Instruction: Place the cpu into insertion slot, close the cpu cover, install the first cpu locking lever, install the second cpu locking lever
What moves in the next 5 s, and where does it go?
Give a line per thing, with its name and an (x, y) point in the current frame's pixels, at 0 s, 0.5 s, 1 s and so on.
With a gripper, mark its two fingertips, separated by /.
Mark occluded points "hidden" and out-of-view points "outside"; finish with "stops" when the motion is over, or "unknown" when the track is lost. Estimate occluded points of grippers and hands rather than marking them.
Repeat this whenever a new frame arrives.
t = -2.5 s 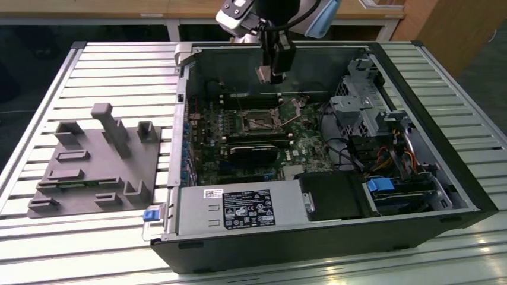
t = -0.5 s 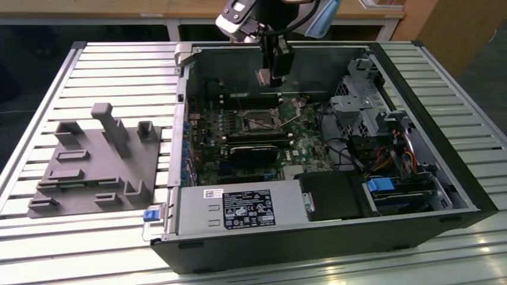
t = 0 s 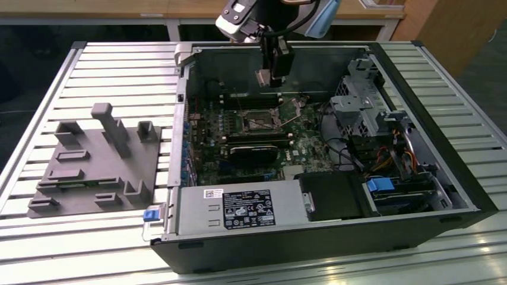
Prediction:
square silver CPU: (268, 77) (268, 77) (268, 79) (268, 79) (267, 80) (267, 82) (267, 83) (267, 84) (267, 85) stops

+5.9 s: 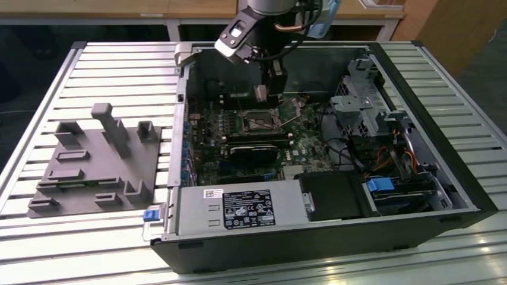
square silver CPU: (265, 93) (265, 95) (265, 97) (264, 99) (264, 102) (263, 104) (263, 106) (262, 108) (262, 110) stops
gripper: (271, 111)/(266, 95) (270, 113)/(266, 98) (270, 114)/(265, 99) (269, 116)/(265, 101) (268, 118)/(264, 103) (268, 120)/(264, 105) (267, 122)/(263, 107) (266, 124)/(262, 110) (265, 125)/(262, 111) stops

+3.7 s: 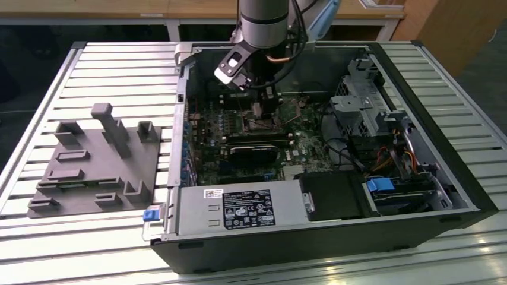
square silver CPU: (262, 109) (262, 111) (261, 112) (261, 114) (261, 115) (260, 116) stops

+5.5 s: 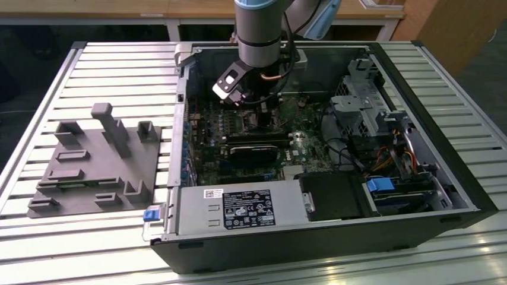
gripper: (262, 134)/(259, 120) (262, 134)/(259, 120) (262, 135)/(259, 119) (262, 135)/(259, 119) (262, 133)/(259, 117) (262, 130)/(259, 117) (261, 127)/(260, 120) (260, 123)/(260, 123) stops

